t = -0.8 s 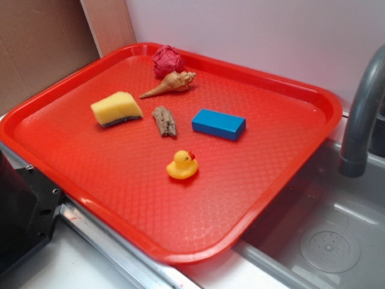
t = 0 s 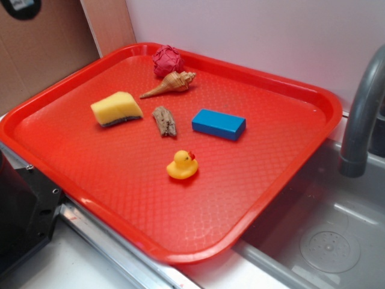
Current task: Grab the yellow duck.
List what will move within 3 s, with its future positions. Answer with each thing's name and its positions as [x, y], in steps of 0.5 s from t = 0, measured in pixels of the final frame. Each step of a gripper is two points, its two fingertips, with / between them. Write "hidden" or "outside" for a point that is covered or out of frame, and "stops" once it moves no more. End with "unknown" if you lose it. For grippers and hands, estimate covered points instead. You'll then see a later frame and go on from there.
yellow rubber duck: [182, 166] [182, 166] [182, 166] [182, 166] [181, 161] [180, 156] [179, 153]
robot's right gripper: outside/[34, 5] [89, 19]/[100, 44] [150, 72]/[169, 101] [168, 119]/[187, 149] [176, 145]/[193, 176] [183, 153]/[195, 176] [166, 120]/[182, 138]

